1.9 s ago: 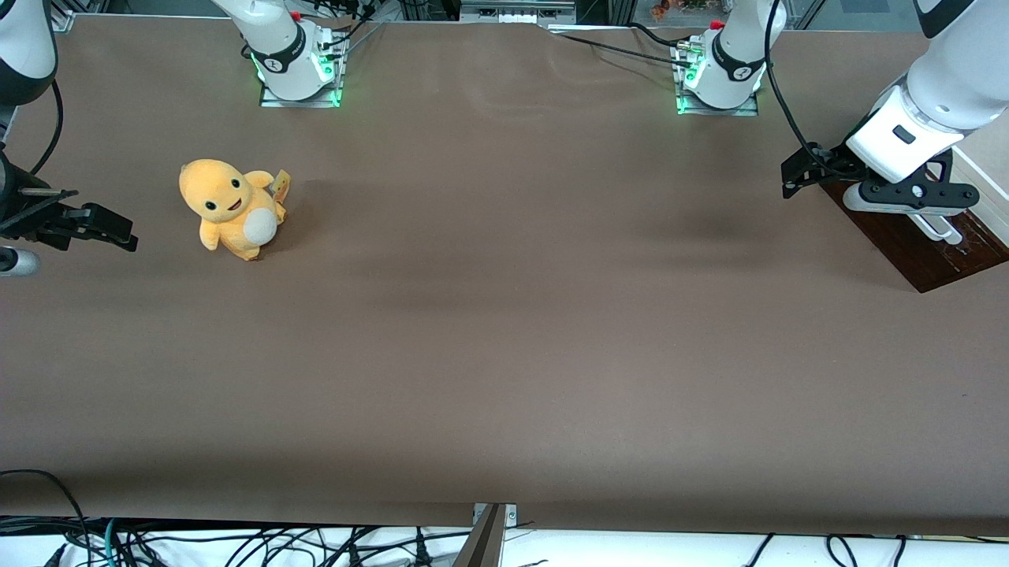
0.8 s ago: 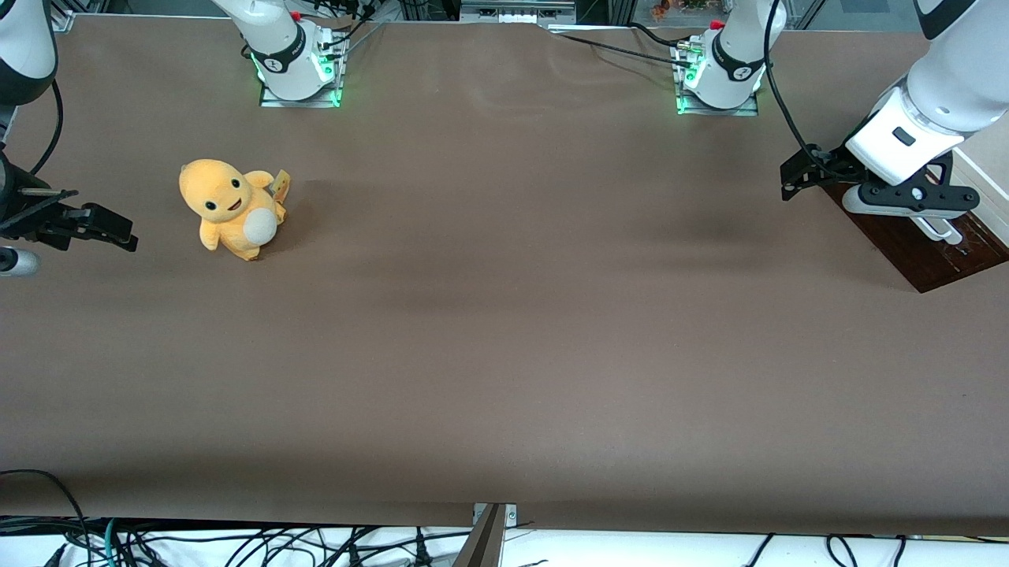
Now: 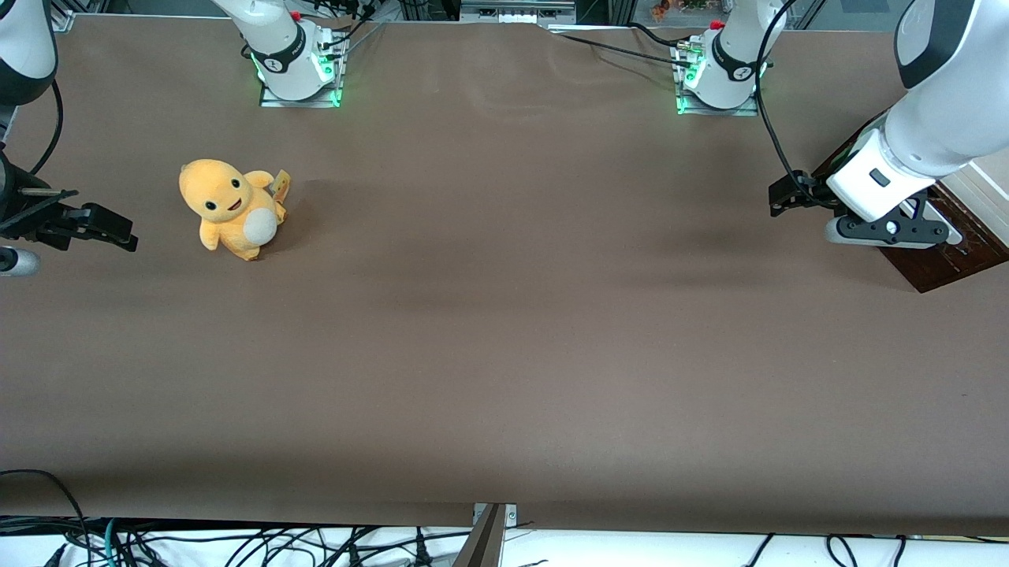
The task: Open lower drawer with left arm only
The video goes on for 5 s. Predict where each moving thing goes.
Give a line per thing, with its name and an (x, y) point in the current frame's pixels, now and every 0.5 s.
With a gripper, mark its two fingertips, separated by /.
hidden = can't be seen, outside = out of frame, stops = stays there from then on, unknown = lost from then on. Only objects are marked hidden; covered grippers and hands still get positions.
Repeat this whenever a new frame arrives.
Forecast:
gripper: (774, 211)/(833, 214) (795, 216)/(858, 217) (822, 212)/(886, 200) (838, 224)/(896, 208) (846, 224)/(887, 205) (878, 216)/(911, 199) (885, 205)/(913, 193) (897, 199)/(913, 192) stops

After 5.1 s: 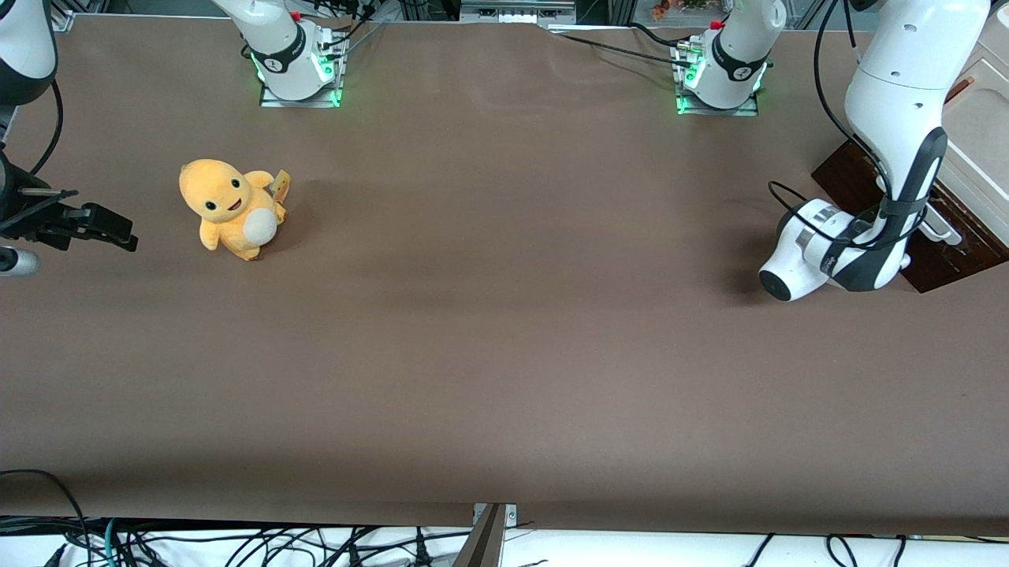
lower wooden drawer with white handle: (943, 189) (937, 193) (930, 196) (921, 202) (913, 207) (908, 210) stops
gripper: (903, 199)/(911, 195) (897, 205)/(904, 201) (890, 210)/(898, 206) (878, 220)/(885, 216) (874, 222)/(881, 218) (863, 223)/(871, 219) (858, 225)/(865, 222) (846, 225)/(859, 218) (825, 232)/(861, 214) (800, 243)/(847, 226) (783, 242)/(841, 228)

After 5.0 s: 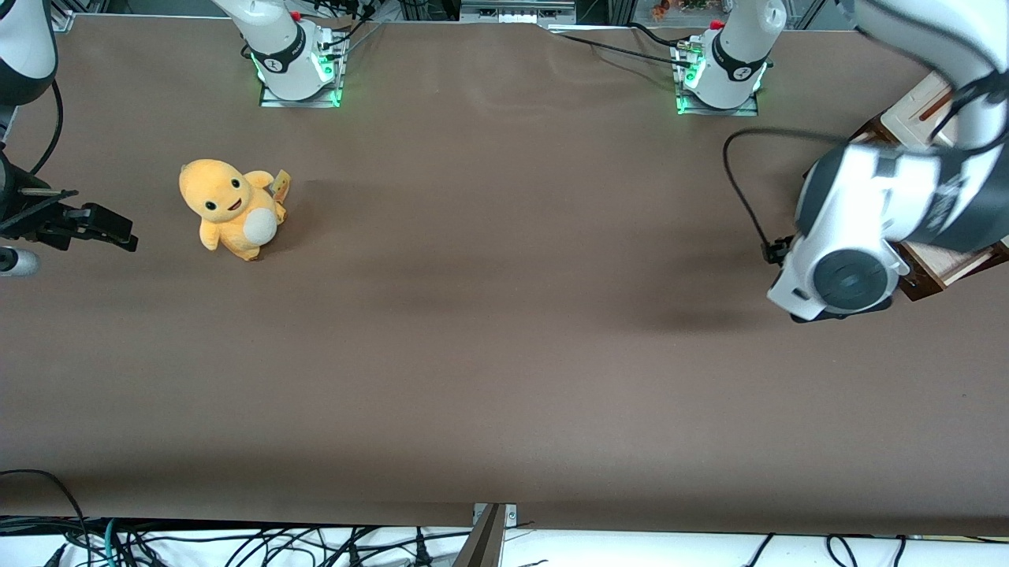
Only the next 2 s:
gripper: (784, 242)/(842, 228) (800, 227)/(860, 223) (782, 237)/(844, 242) (797, 225)/(858, 232) (798, 222)/(859, 229)

